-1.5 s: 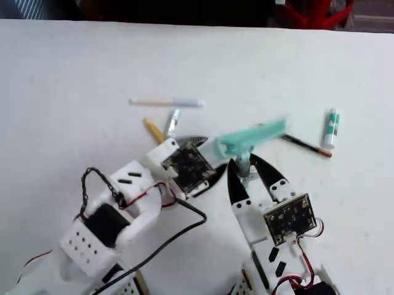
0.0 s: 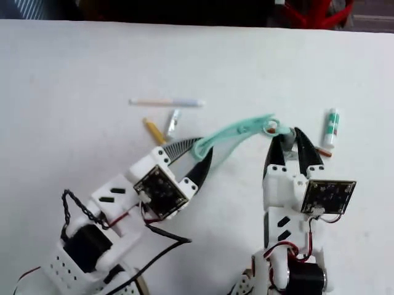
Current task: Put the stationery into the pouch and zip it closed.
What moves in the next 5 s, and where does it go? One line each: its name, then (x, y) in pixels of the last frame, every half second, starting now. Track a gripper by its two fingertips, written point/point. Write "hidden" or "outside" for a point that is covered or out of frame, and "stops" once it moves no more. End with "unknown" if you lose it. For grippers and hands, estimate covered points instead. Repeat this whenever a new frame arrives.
translucent mint zipper pouch: (229, 143) (226, 141) (223, 140) (177, 135) (132, 130) (95, 125) stops
pink and lavender pen: (166, 103) (166, 103) (166, 103) (166, 103) (166, 103) (166, 103) (166, 103) (177, 104) (180, 105) (179, 104) (185, 101)
left gripper: (203, 138)/(213, 146) (200, 136)/(210, 144) (197, 135)/(207, 143) (150, 126)/(159, 130) (102, 117)/(111, 117) (64, 110)/(73, 107) stops
right gripper: (276, 133)/(295, 127) (280, 133)/(306, 131) (284, 133)/(317, 135) (260, 122)/(288, 121) (237, 111)/(260, 107) (216, 100)/(235, 95) (191, 106)/(213, 96) (182, 115)/(198, 103) (188, 117)/(197, 109) (188, 116)/(198, 110) (194, 115)/(204, 108)

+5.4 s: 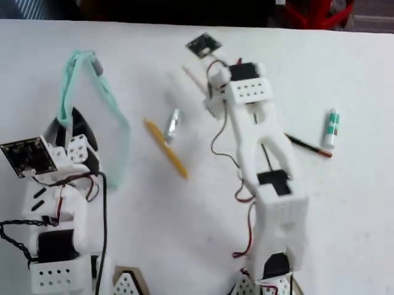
translucent mint zipper pouch: (95, 122) (123, 114) (160, 122) (197, 131) (217, 138) (215, 141) (213, 144) (212, 144) (212, 144) (212, 146) (214, 149)
pink and lavender pen: (208, 94) (276, 70) (282, 84) (289, 97) (271, 95) (217, 67) (190, 56) (187, 64) (186, 71) (180, 86) (171, 108)
left gripper: (64, 111)/(74, 107) (88, 101)/(102, 96) (129, 112)/(142, 111) (169, 123)/(183, 126) (191, 131)/(207, 140) (185, 136)/(207, 151) (182, 138)/(205, 157) (182, 138)/(204, 157) (182, 138)/(204, 157) (185, 139)/(206, 159) (190, 142)/(208, 162)
right gripper: (217, 111)/(227, 104) (287, 103)/(298, 98) (293, 119)/(306, 115) (300, 135)/(314, 131) (280, 136)/(295, 131) (223, 113)/(237, 107) (194, 103)/(207, 97) (192, 109)/(205, 103) (193, 115)/(206, 109) (194, 119)/(207, 111) (197, 124)/(209, 114)

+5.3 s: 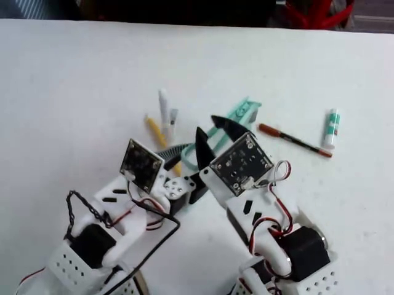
translucent mint zipper pouch: (214, 151) (206, 144) (132, 111) (37, 71) (60, 66) (94, 79) (151, 108) (122, 101) (137, 108) (198, 123) (166, 99)
pink and lavender pen: (166, 122) (104, 119) hidden (97, 115) (97, 115) hidden hidden (181, 135) (181, 135) (239, 170) (286, 204)
yellow pen: (165, 146) (158, 151) (158, 151) (158, 151) (158, 151) (158, 151) (164, 152) (168, 156) (169, 157) (196, 172) (204, 177)
small light blue eraser: (172, 124) (171, 125) (171, 125) (171, 125) (171, 125) (171, 125) (172, 125) (187, 125) (191, 125) hidden (230, 129)
left gripper: (193, 143)/(209, 163) (178, 142)/(202, 145) (80, 144)/(118, 132) (18, 89)/(36, 84) (51, 76)/(61, 75) (83, 78)/(97, 81) (137, 104)/(151, 108) (95, 107)/(113, 101) (112, 114)/(128, 109) (173, 115)/(190, 114) (135, 88)/(154, 83)
right gripper: (198, 127)/(211, 116) (239, 130)/(246, 127) (265, 132)/(272, 132) (254, 142)/(261, 141) (241, 150)/(248, 149) (239, 151)/(246, 150) (239, 150)/(246, 149) (239, 150)/(246, 149) (239, 151)/(246, 150) (244, 150)/(251, 149) (252, 149)/(259, 148)

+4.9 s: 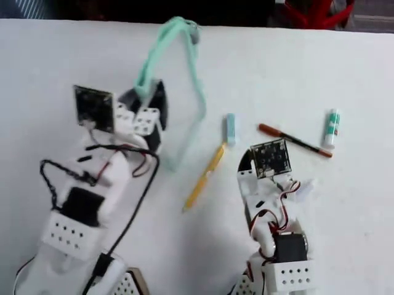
translucent mint zipper pouch: (172, 95) (142, 113) (131, 119) (132, 120) (144, 120) (156, 125) (169, 132) stops
pink and lavender pen: (286, 203) (286, 206) (286, 207) (286, 207) (288, 210) (290, 177) (254, 128) (196, 98) (156, 79) (150, 77) (161, 111)
left gripper: (142, 85)/(161, 79) (107, 102)/(124, 96) (97, 110)/(115, 103) (97, 112)/(115, 105) (121, 112)/(137, 108) (132, 128)/(149, 123) (141, 136)/(169, 136) (143, 137)/(173, 139) (142, 137)/(172, 138) stops
right gripper: (249, 149)/(255, 148) (265, 149)/(272, 148) (292, 160)/(306, 160) (294, 176)/(314, 181) (300, 188)/(313, 194) (293, 152)/(304, 154) (244, 99)/(262, 93) (181, 65)/(199, 58) (139, 43)/(157, 36) (132, 42)/(149, 36) (146, 80)/(162, 73)

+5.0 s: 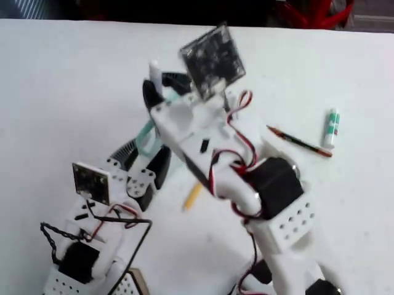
green and white glue stick: (332, 128) (332, 128) hidden (332, 128) hidden hidden hidden hidden (285, 93) (261, 83) (220, 64)
left gripper: (140, 136)/(170, 138) (140, 136)/(170, 138) (137, 136)/(163, 134) (135, 135)/(156, 130) (134, 134)/(155, 128) (134, 134)/(155, 128) (134, 134)/(155, 128) (134, 134)/(155, 128) (134, 134)/(155, 128) (141, 137)/(168, 137) (142, 142)/(174, 145)
right gripper: (146, 80)/(162, 73) (141, 115)/(169, 97) (258, 118)/(283, 115) (319, 132)/(343, 137) (325, 123)/(347, 129) (321, 132)/(341, 137) (323, 138)/(337, 142) (340, 124)/(353, 128) (302, 114)/(320, 107) (264, 107)/(284, 95) (219, 90)/(241, 81)

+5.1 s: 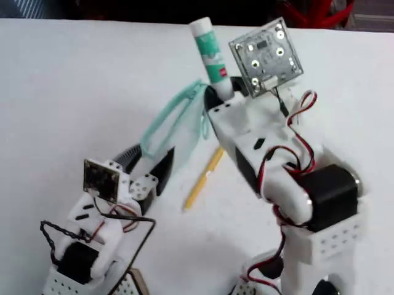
translucent mint zipper pouch: (173, 134) (173, 134) (171, 133) (166, 130) (166, 129) (168, 130) (171, 130) (171, 128) stops
green and white glue stick: (212, 60) (180, 68) (156, 82) (141, 103) (142, 112) (145, 116) hidden hidden hidden hidden hidden
right gripper: (209, 86)/(231, 77) (182, 95)/(202, 85) (159, 105)/(177, 94) (142, 114)/(159, 104) (140, 117)/(160, 104) (145, 119)/(167, 102) (187, 103)/(209, 89) (249, 110)/(270, 99) (277, 138)/(294, 126) (282, 142)/(293, 134) (282, 142)/(290, 137)

